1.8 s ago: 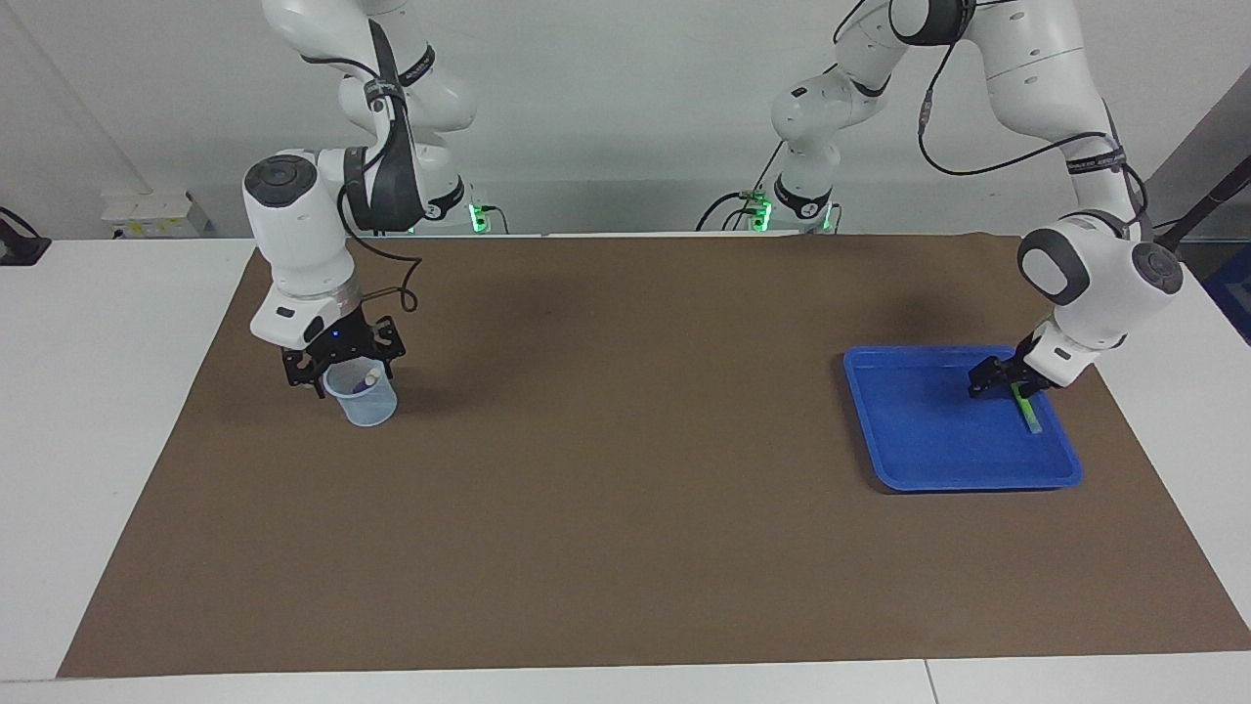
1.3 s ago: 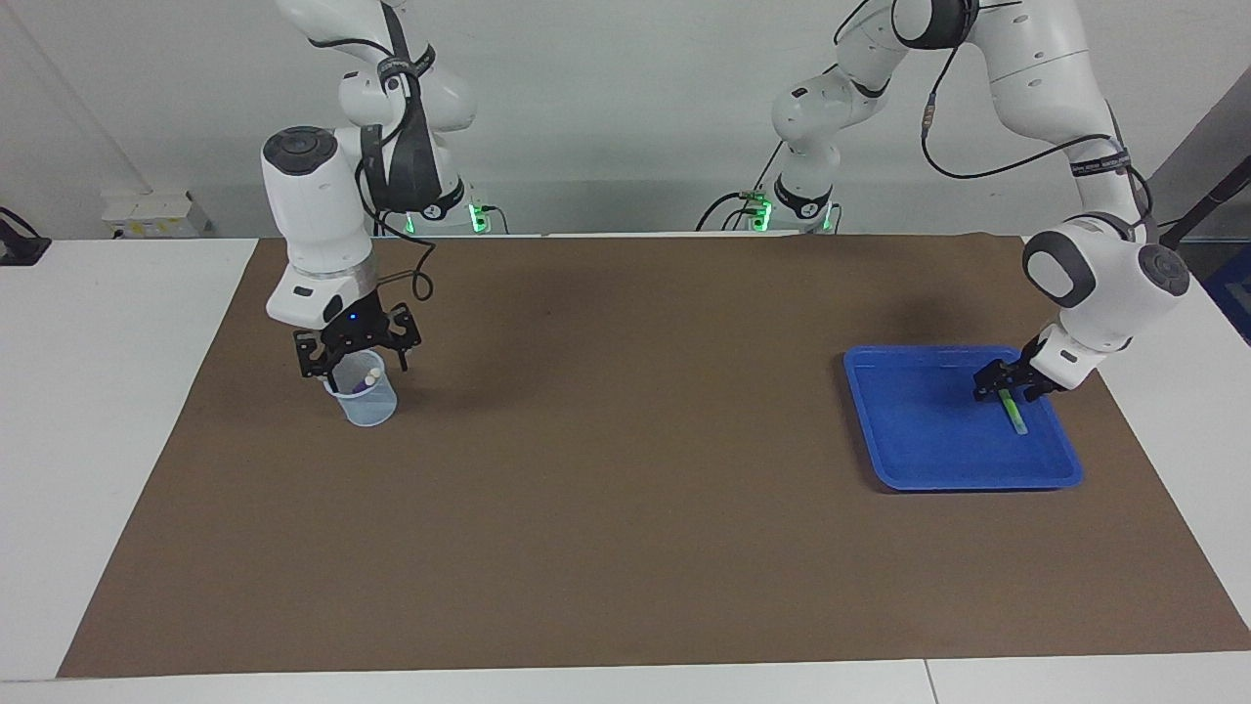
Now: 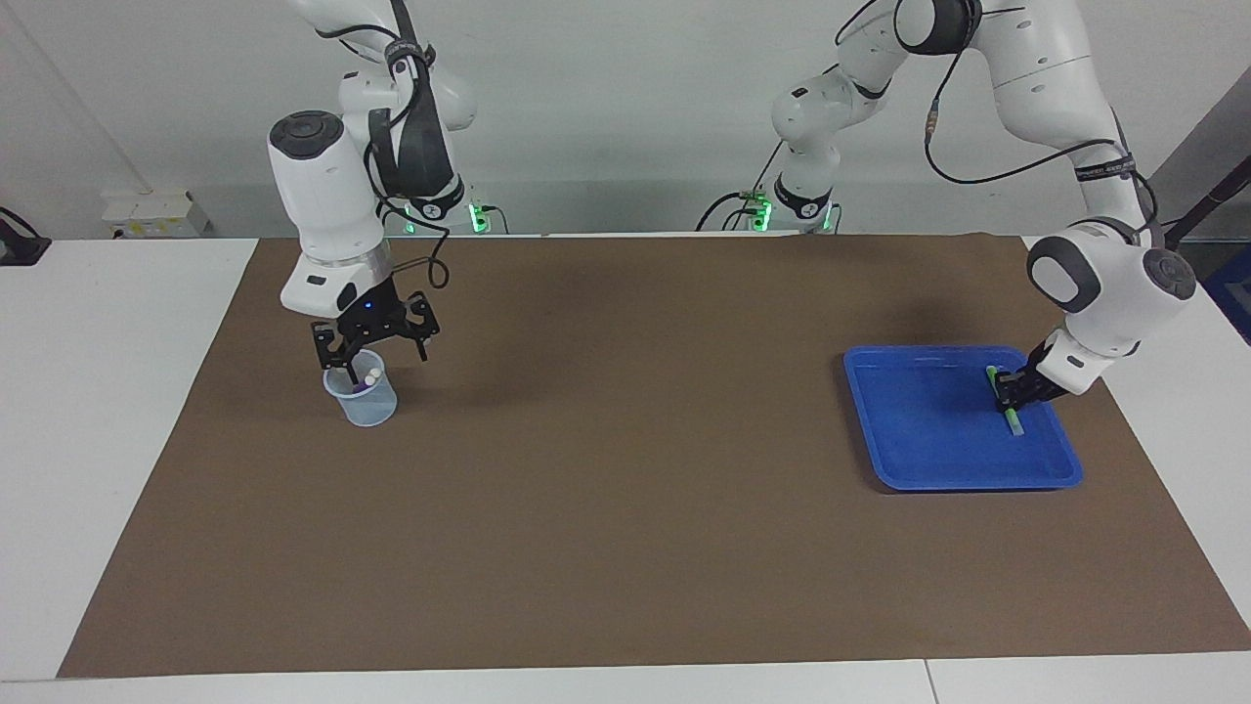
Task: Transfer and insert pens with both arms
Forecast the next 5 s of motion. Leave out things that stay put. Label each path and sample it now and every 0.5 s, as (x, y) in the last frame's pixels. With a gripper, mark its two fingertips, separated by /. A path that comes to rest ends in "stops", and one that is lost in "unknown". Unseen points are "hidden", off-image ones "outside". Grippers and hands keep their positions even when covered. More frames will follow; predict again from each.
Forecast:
green pen: (1005, 401) (995, 401) (961, 384) (913, 358) (832, 326) (772, 306) (736, 295) (728, 290) stops
robot's left gripper: (1005, 408)/(1013, 408) (994, 411)/(1003, 410) (973, 390)/(979, 386) (920, 365)/(921, 358) (839, 342)/(837, 335) (776, 316)/(773, 309) (740, 306)/(736, 298) (738, 300)/(733, 293) stops
robot's right gripper: (358, 380)/(420, 360) (357, 379)/(420, 358) (355, 378)/(419, 357) (353, 376)/(418, 355) (399, 368)/(460, 345) (557, 324)/(612, 304) (668, 308)/(722, 287) (697, 305)/(746, 287) (685, 289)/(724, 276) (691, 286)/(719, 276) (699, 282)/(713, 277)

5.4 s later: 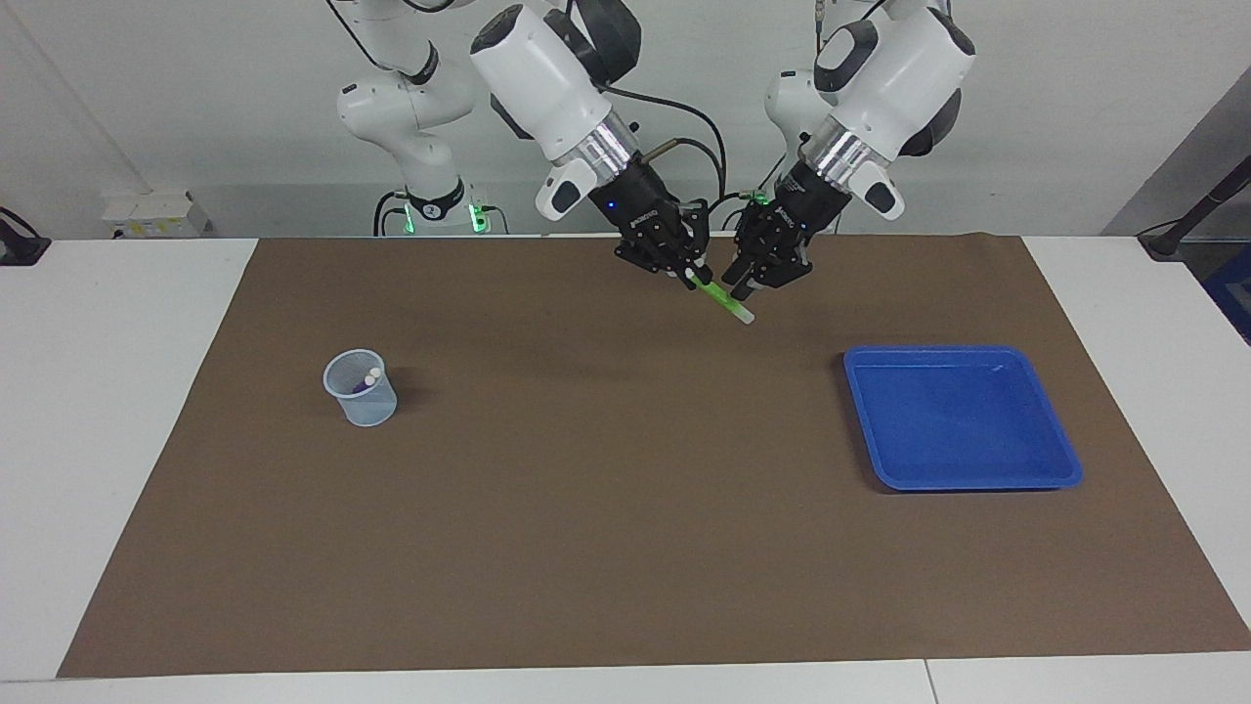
green pen: (721, 295) (702, 306) (545, 337) (376, 353) (346, 372) (350, 379) (359, 400) stops
robot's left gripper: (737, 297)/(729, 285) (759, 301)/(733, 261) (817, 302)/(812, 272) (873, 275)/(893, 260) (898, 267)/(947, 264) (914, 263)/(969, 263) (928, 265)/(986, 266) stops
robot's right gripper: (697, 285)/(709, 281) (679, 297)/(690, 293) (540, 327)/(553, 322) (340, 343)/(354, 338) (333, 362)/(345, 357) (335, 369)/(347, 365) (319, 374)/(361, 358) (290, 313)/(356, 292) (301, 242)/(370, 222) (315, 243)/(386, 227) (317, 281)/(387, 265)

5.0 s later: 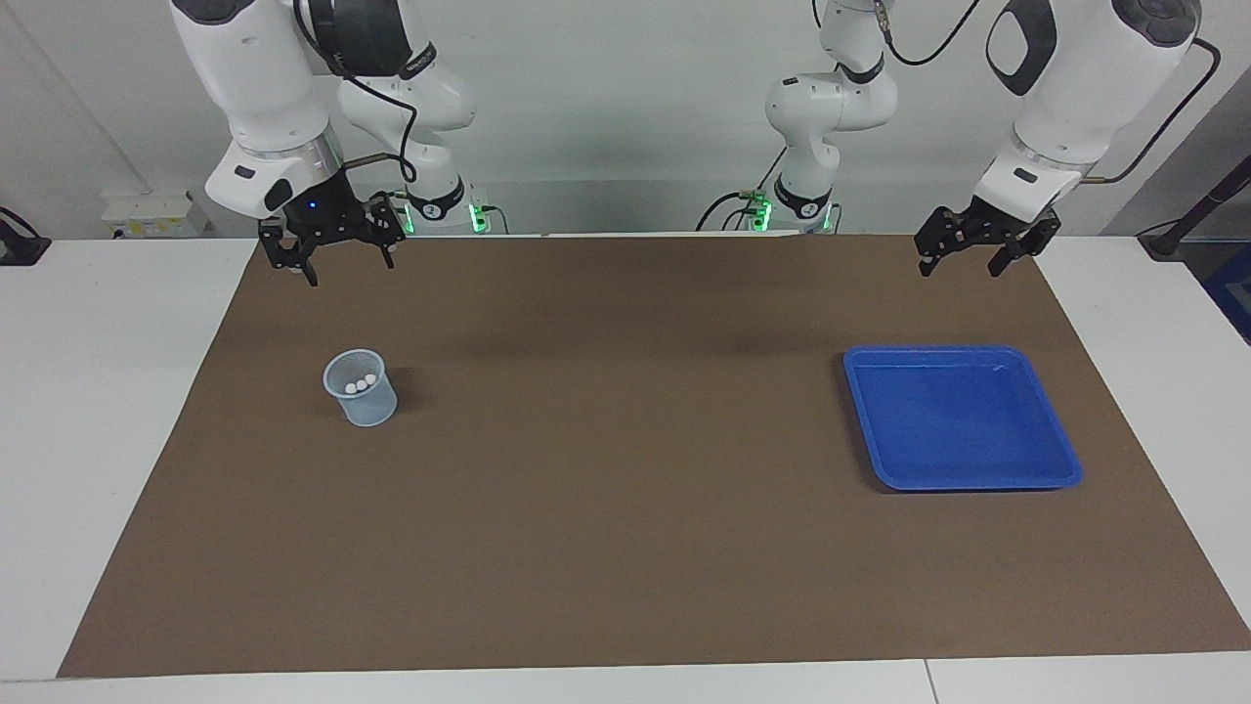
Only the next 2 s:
robot's right gripper: (317, 281)/(387, 265) (320, 291)/(390, 277) (316, 313)/(386, 299) (308, 315)/(380, 301) (305, 314)/(377, 299)

